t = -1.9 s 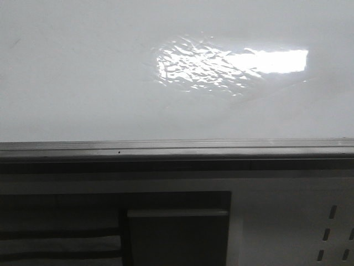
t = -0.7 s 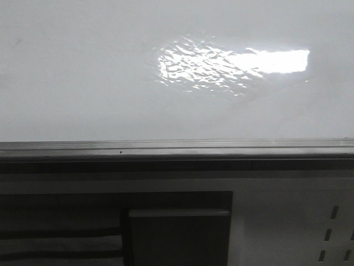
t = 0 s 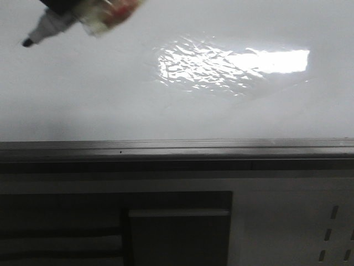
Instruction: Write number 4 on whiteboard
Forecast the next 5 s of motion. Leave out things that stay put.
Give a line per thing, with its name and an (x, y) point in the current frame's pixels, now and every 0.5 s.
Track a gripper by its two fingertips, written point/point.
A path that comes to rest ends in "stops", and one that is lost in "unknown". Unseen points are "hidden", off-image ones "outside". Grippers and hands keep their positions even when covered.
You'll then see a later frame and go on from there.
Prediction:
black marker with taped red piece: (95, 8) (194, 23) (197, 17) (204, 11) (242, 10) (333, 18) (279, 2) (243, 25) (233, 68) (248, 52) (232, 43)
robot's right gripper: outside outside outside outside outside outside outside outside (249, 51)/(256, 52) outside (252, 25)/(257, 24)

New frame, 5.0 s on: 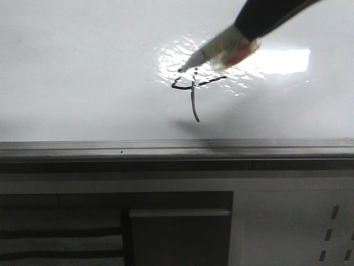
black marker with taped red piece: (232, 43) (249, 16) (250, 16) (250, 16) hidden hidden hidden hidden hidden hidden hidden
robot's left gripper: outside outside (233, 1)/(242, 13) (241, 15)/(251, 28) (245, 18)/(249, 24) outside outside outside outside outside outside
robot's right gripper: (252, 25)/(257, 24) outside outside outside outside outside outside stops

